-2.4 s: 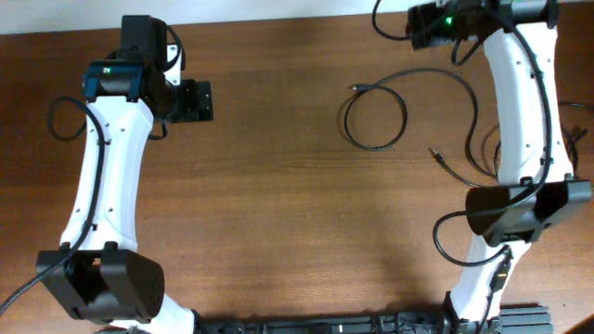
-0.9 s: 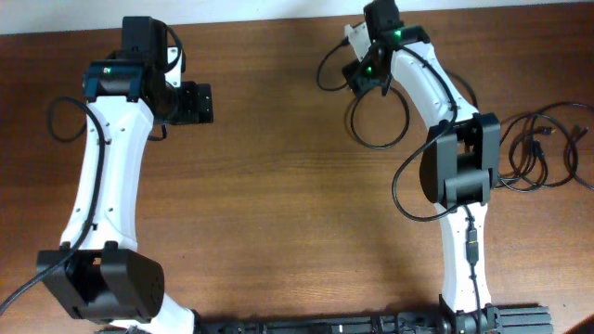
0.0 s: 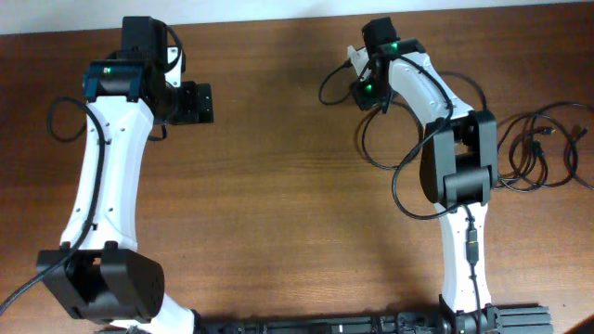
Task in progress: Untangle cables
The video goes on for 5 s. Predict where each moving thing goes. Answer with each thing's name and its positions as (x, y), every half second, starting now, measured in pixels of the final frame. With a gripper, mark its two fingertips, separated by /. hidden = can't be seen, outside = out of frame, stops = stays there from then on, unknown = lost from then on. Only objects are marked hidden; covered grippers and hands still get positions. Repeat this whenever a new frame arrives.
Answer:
black cable with single loop: (434, 128) (475, 158) (480, 158) (484, 159) (488, 160) (490, 160) (497, 157) (521, 173) (527, 178) stops
robot's left gripper: (160, 116)/(208, 112) (160, 116)/(208, 112) (160, 116)/(208, 112) (160, 116)/(208, 112) (160, 116)/(208, 112) (160, 116)/(208, 112) (160, 116)/(208, 112) (160, 116)/(209, 112) (196, 94)/(243, 100) (173, 159)/(223, 163) (137, 194)/(198, 196)
robot's right gripper: (363, 102)/(368, 100) (426, 130)/(432, 131) (409, 132)/(435, 144) (385, 129)/(413, 140) (385, 153)/(407, 164) (402, 154)/(415, 162) (416, 154)/(416, 154) outside (407, 93)/(451, 94) (406, 127)/(457, 121) (426, 160)/(482, 153)

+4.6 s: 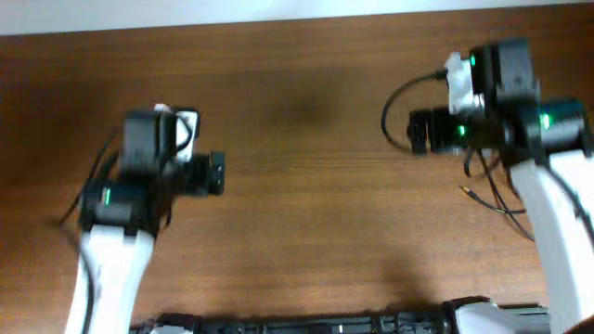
robot's left gripper: (167, 164)/(219, 168) (137, 194)/(198, 196) (136, 194)/(197, 196) (137, 194)/(197, 197) (137, 194)/(198, 197) (137, 194)/(198, 197) (137, 194)/(198, 197) (137, 194)/(198, 197) (130, 197)/(188, 193) (138, 190)/(192, 184) (154, 196)/(206, 196)
robot's right gripper: (409, 133)/(461, 126) (423, 159)/(477, 152) (406, 167)/(453, 161) (432, 156)/(489, 149) (423, 165)/(476, 158) (426, 174)/(480, 168) (424, 183)/(475, 177) stops

